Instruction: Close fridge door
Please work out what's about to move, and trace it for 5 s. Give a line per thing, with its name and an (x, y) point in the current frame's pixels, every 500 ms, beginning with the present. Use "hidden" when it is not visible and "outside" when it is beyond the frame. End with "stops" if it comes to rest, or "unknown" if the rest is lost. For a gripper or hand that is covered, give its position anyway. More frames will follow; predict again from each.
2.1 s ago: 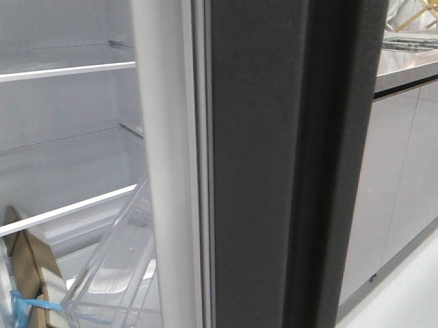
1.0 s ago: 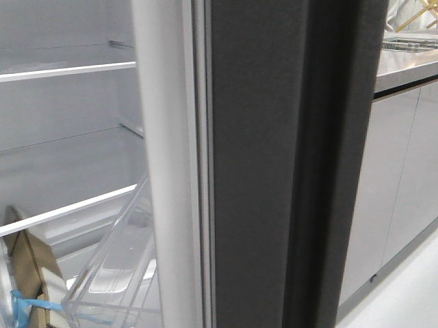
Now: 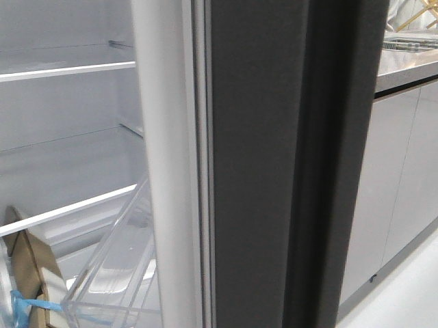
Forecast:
dark gray fridge door: (245, 164) (245, 164) (245, 164) (233, 164) (221, 164) (209, 164) (186, 163) (163, 163) (140, 162) (138, 162) (136, 162)

